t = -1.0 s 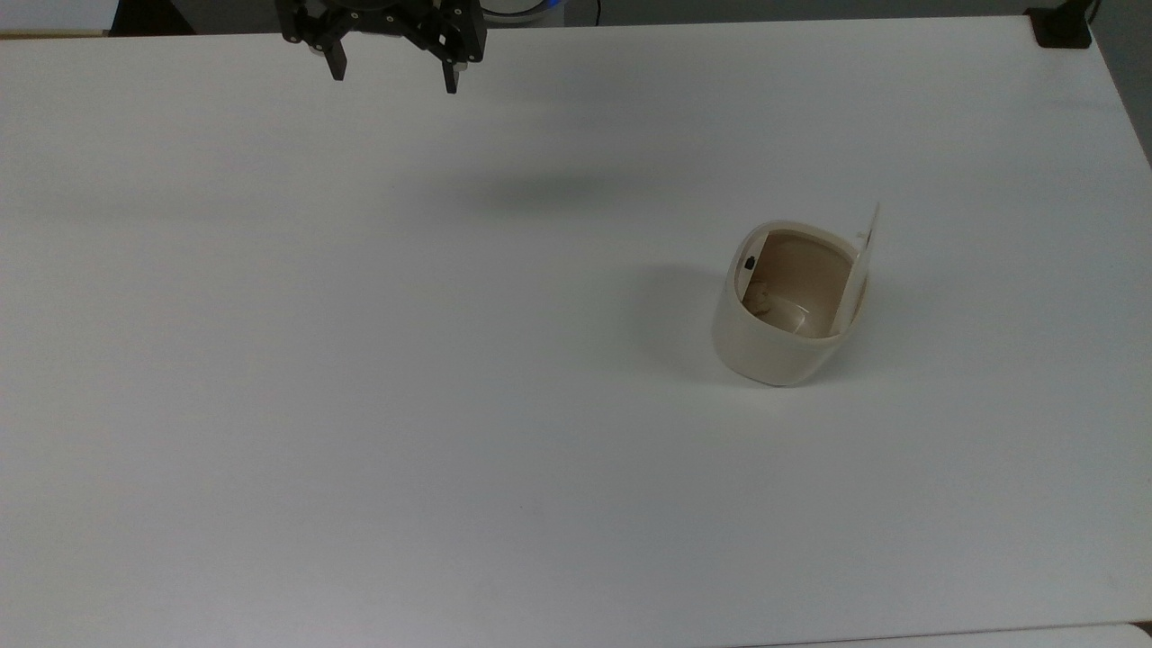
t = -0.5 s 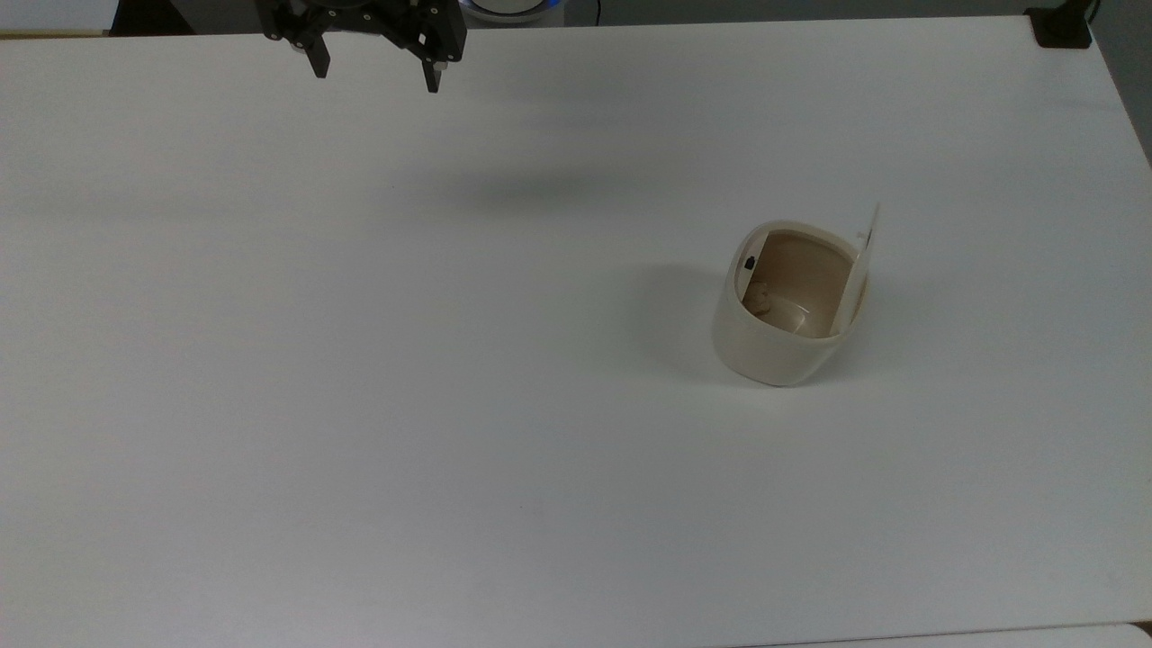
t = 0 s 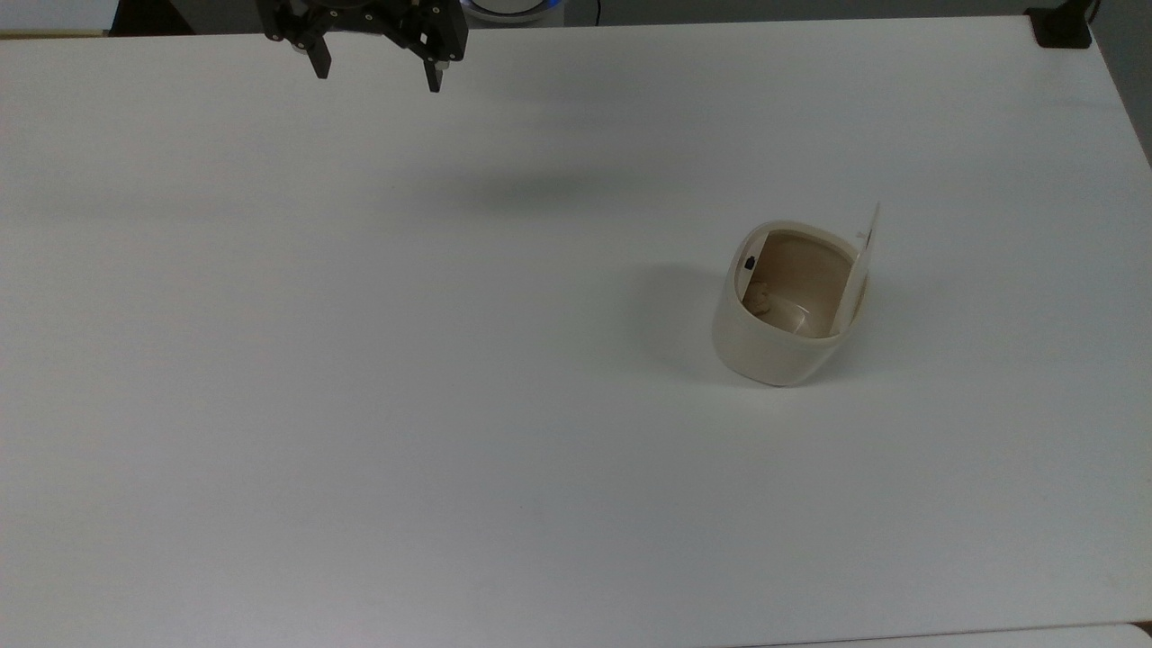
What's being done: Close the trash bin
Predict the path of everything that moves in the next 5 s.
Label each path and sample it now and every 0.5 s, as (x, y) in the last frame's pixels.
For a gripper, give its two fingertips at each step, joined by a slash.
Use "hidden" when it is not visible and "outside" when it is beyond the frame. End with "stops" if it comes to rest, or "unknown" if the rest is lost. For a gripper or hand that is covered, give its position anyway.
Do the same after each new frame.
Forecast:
beige trash bin lid: (857, 272) (857, 272) (857, 272) (857, 272) (857, 272) (857, 272) (857, 272) (857, 272) (852, 272) (832, 274) (808, 277)
gripper: (330, 69)/(431, 82) (354, 83)/(423, 84) (415, 95)/(416, 94) (524, 115)/(525, 114) (696, 164)/(697, 163) (808, 165)/(809, 164) (873, 214)/(873, 213) (903, 253)/(903, 252) (883, 249)/(883, 248) (829, 256)/(830, 256) (781, 265)/(782, 265)

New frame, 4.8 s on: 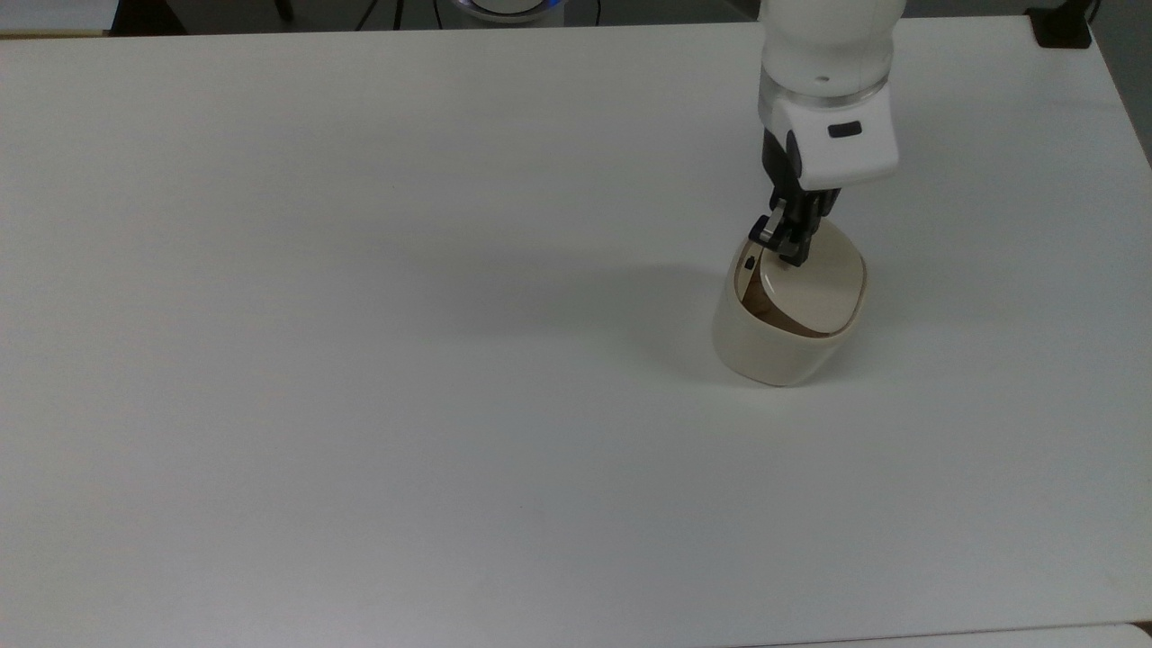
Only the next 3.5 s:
gripper: (796, 263)/(797, 262) (771, 269)/(771, 268) (770, 270)/(770, 270) (771, 266)/(771, 265) (693, 195)/(706, 187) (453, 135)/(528, 112) (310, 98)/(406, 124) (308, 89)/(405, 119)

